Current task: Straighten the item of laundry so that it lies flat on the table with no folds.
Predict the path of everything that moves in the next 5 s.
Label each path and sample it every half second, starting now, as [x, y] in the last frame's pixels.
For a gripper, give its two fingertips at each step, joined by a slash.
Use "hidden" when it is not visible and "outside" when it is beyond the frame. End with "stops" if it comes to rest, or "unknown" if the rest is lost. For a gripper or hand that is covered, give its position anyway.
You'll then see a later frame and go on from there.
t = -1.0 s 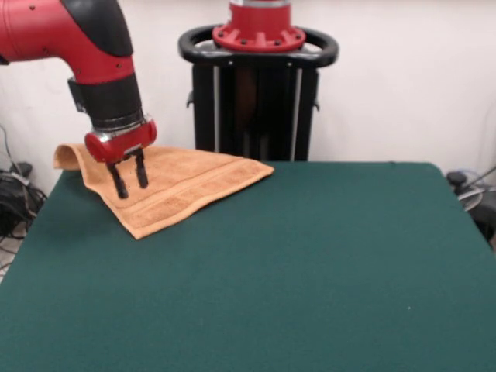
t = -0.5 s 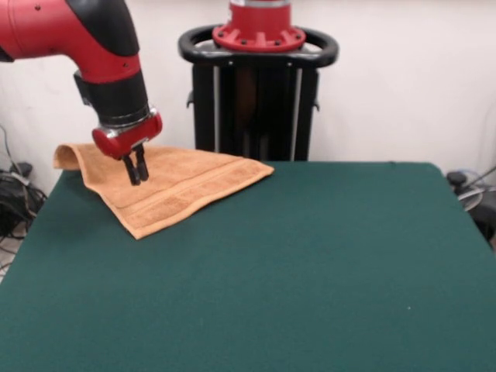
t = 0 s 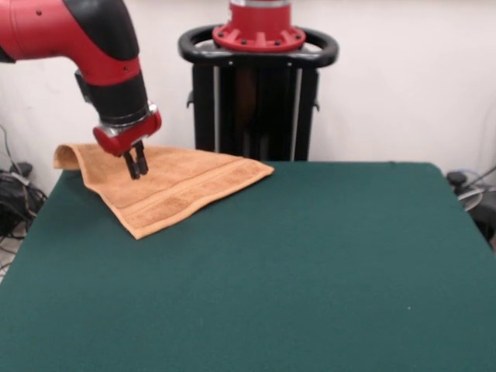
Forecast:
gripper: [146, 172]/[146, 172] [152, 177]/[152, 177] [152, 183]/[152, 183] [150, 185]/[150, 185] [150, 185]/[150, 185] [143, 196]/[143, 196] [138, 198]/[138, 198] [143, 191]/[143, 191] [141, 179]/[141, 179] [143, 177]/[143, 177] [151, 180]/[151, 180]

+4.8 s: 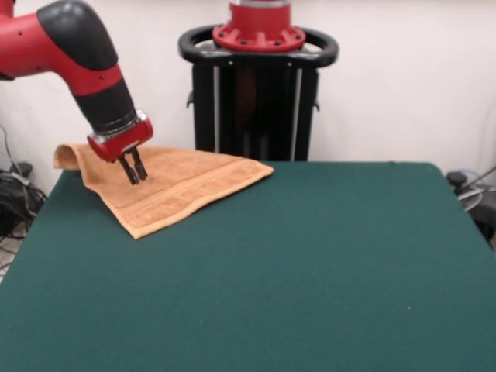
gripper: [146, 178]/[146, 178] [157, 182]/[157, 182] [156, 181]/[156, 181] [157, 182]/[157, 182] [159, 177]/[159, 177] [160, 186]/[160, 186] [161, 193]/[161, 193] [153, 204]/[153, 204] [151, 206]/[151, 206] [145, 205]/[145, 205] [140, 205]/[140, 205]

